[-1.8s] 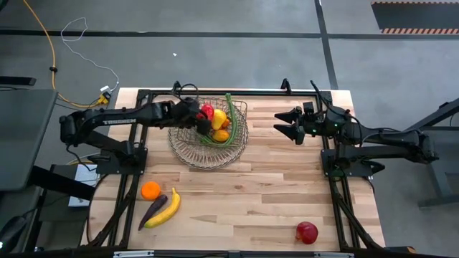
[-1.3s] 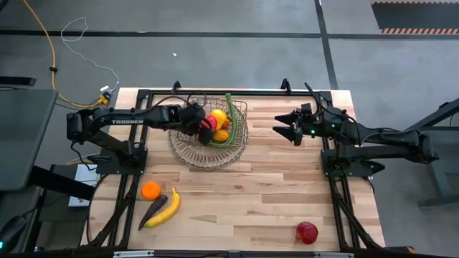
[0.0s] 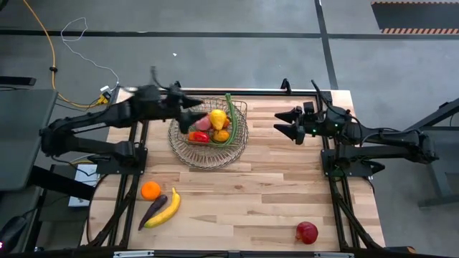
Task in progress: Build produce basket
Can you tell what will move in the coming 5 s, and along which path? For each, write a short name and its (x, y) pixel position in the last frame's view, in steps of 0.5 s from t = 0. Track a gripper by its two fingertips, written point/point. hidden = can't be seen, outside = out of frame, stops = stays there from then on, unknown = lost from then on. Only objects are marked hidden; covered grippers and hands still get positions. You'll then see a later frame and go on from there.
robot's left gripper: (204, 104)/(208, 115) (194, 109)/(194, 122) (194, 111)/(194, 125) (194, 110)/(194, 124) (194, 112)/(193, 125) (193, 112)/(193, 119) (195, 114)/(195, 114) (196, 121)/(196, 121) (197, 127)/(197, 127) (197, 125)/(197, 125) (197, 123)/(197, 123)
robot's right gripper: (273, 125)/(274, 116) (274, 125)/(274, 113) (276, 130)/(274, 115) (276, 129)/(274, 115) (278, 127)/(274, 115) (286, 127)/(278, 114) (277, 137)/(272, 132) (295, 193)/(307, 188) (305, 232)/(322, 229) (301, 233)/(318, 230) (304, 229)/(319, 226)

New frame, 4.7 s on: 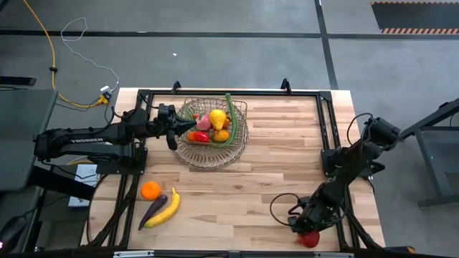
red pomegranate: (309, 237) (304, 235) (298, 233) (290, 229) (285, 220) stops
robot's right gripper: (301, 232)/(319, 229) (305, 229)/(318, 226) (286, 211)/(294, 209) (276, 205)/(281, 202) (280, 209)/(284, 205) (276, 202)/(281, 197) (277, 207)/(286, 198) (283, 216)/(294, 208) (283, 221)/(295, 206) (281, 228)/(292, 212) (281, 231)/(291, 214)

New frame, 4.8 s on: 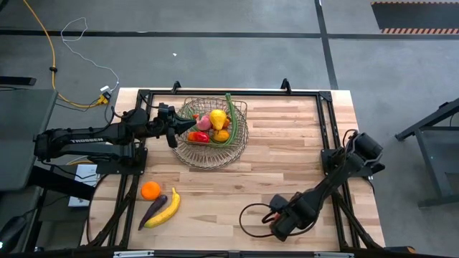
red pomegranate: (283, 221) hidden hidden hidden hidden (259, 167) (243, 138) (242, 133) (239, 131) (234, 131) (229, 131)
robot's left gripper: (197, 122)/(197, 122) (197, 122)/(197, 122) (197, 122)/(197, 122) (197, 122)/(197, 122) (197, 122)/(197, 122) (197, 128)/(197, 128) (195, 120)/(194, 127) (201, 113)/(199, 131) (220, 115)/(222, 137) (229, 119)/(229, 143) (232, 121)/(233, 144)
robot's right gripper: (280, 227)/(291, 211) (280, 230)/(291, 214) (281, 228)/(291, 213) (290, 212)/(298, 197) (296, 209)/(299, 193) (253, 173)/(257, 161) (243, 139)/(248, 128) (243, 136)/(247, 126) (235, 136)/(239, 127) (231, 134)/(235, 124) (228, 137)/(231, 128)

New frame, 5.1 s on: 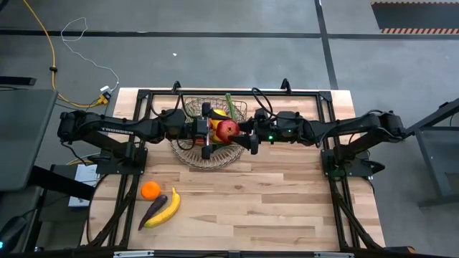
red pomegranate: (228, 131) (228, 132) (227, 132) (226, 132) (211, 126) (195, 121) (193, 118) (200, 117) (203, 122) (205, 125) (209, 127)
robot's left gripper: (233, 121)/(233, 144) (232, 123)/(232, 143) (232, 123)/(232, 143) (231, 123)/(231, 143) (204, 102)/(207, 120) (192, 107)/(191, 123) (195, 113)/(194, 129) (202, 106)/(209, 114) (203, 122)/(215, 128) (205, 122)/(217, 129) (206, 122)/(219, 131)
robot's right gripper: (228, 138)/(231, 128) (228, 138)/(231, 129) (228, 138)/(231, 129) (234, 141)/(237, 129) (256, 126)/(263, 112) (254, 134)/(256, 116) stops

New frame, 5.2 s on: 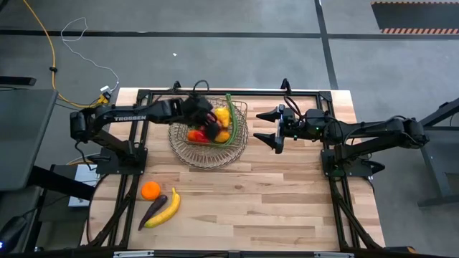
robot's left gripper: (210, 119)/(221, 129) (212, 103)/(215, 120) (196, 113)/(196, 130) (196, 115)/(196, 132) (195, 114)/(196, 132) (191, 127)/(193, 138) (150, 166)/(161, 179) (145, 177)/(154, 192) (145, 183)/(156, 196) (145, 182)/(155, 197) (145, 186)/(153, 198)

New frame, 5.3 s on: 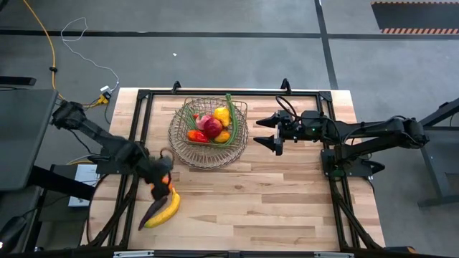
orange: (161, 184) (179, 160) (197, 136) (208, 121) (209, 118) (200, 110) (200, 111) (198, 110) (196, 110) stops
robot's left gripper: (161, 183)/(166, 195) (209, 128)/(210, 142) (210, 110)/(212, 122) (210, 114)/(211, 126) (210, 112)/(214, 121) (199, 107)/(212, 112) (198, 107)/(211, 113) (195, 102)/(209, 110) (196, 96)/(208, 104) (201, 110)/(204, 124) (203, 121)/(204, 141)
robot's right gripper: (253, 138)/(256, 123) (253, 133)/(255, 120) stops

